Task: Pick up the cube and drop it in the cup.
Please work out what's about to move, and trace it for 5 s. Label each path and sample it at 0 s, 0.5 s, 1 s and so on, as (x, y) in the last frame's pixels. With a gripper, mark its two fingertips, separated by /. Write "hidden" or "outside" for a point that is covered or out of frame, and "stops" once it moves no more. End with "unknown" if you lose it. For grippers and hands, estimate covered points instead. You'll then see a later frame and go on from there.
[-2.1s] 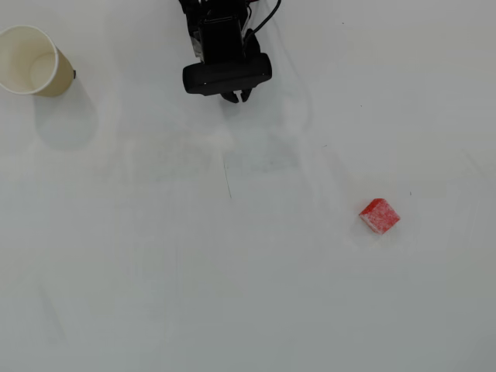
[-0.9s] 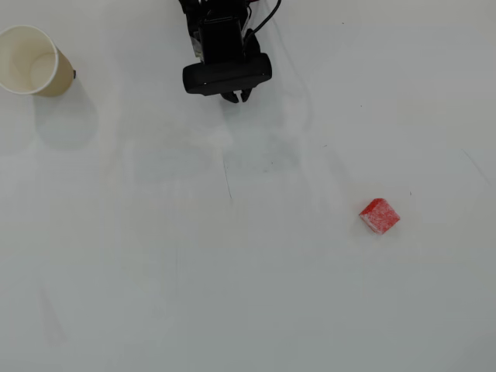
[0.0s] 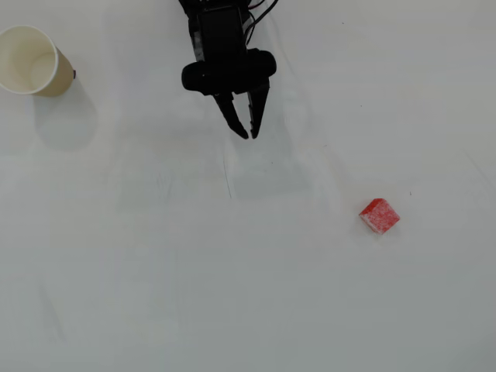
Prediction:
gripper: (252, 141)/(252, 141) (254, 152)/(254, 152) (255, 152)/(255, 152) (282, 144)/(282, 144) (302, 134)/(302, 134) (317, 125)/(317, 125) (320, 131)/(320, 131) (327, 143)/(320, 148) (340, 164)/(301, 192) (344, 188)/(304, 216) (373, 193)/(336, 224)

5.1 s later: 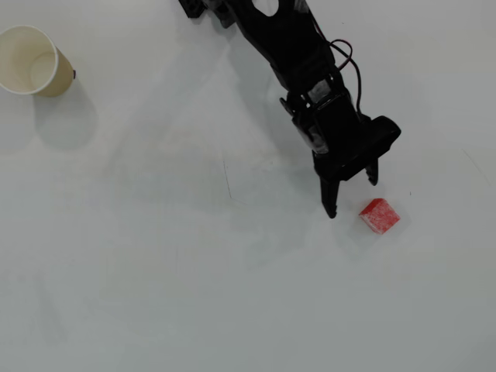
red cube: (380, 215) (380, 215) (379, 216) (379, 218) (381, 219) (384, 222) (382, 222) (351, 222) (256, 206) (153, 177) (72, 133)
gripper: (377, 191)/(341, 223) (390, 192)/(356, 225) (386, 202)/(352, 233) (392, 214)/(357, 245) (392, 216)/(358, 247) (395, 225)/(383, 235) (395, 225)/(383, 235) (365, 227)/(351, 236) (270, 215)/(252, 220) (169, 194)/(149, 191) (79, 151)/(62, 141)

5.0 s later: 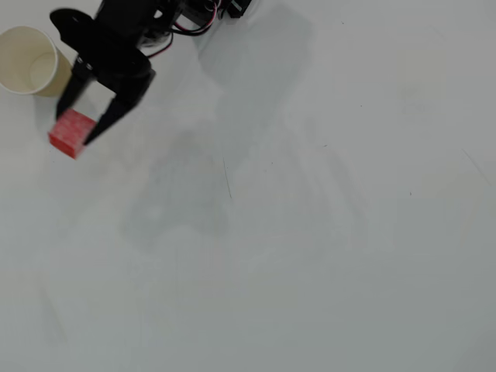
red cube: (72, 133) (34, 83) (22, 45) (27, 48) (31, 50) (30, 52) (20, 53) (24, 59) (33, 66) (41, 74) (41, 74)
gripper: (79, 151)/(62, 141) (21, 91)/(8, 75) (24, 60)/(14, 44) (32, 62)/(22, 46) (18, 64)/(8, 48) (41, 65)/(32, 50) (25, 66)/(15, 51) (22, 66)/(13, 51) (22, 66)/outside (23, 66)/outside (8, 72)/outside

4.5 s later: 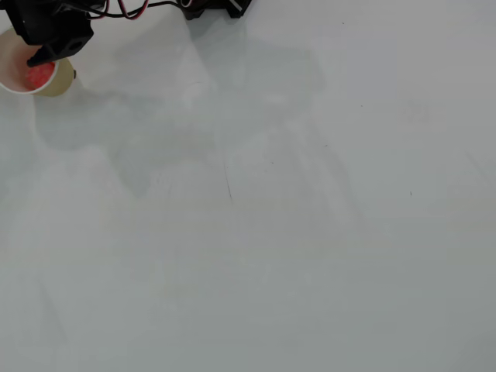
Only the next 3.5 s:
gripper: (23, 66)/outside (8, 72)/outside (43, 120)/(43, 120) (165, 165)/(165, 165) (229, 145)/(229, 145) (239, 114)/(239, 114) (238, 100)/(238, 100) (238, 100)/(238, 100)

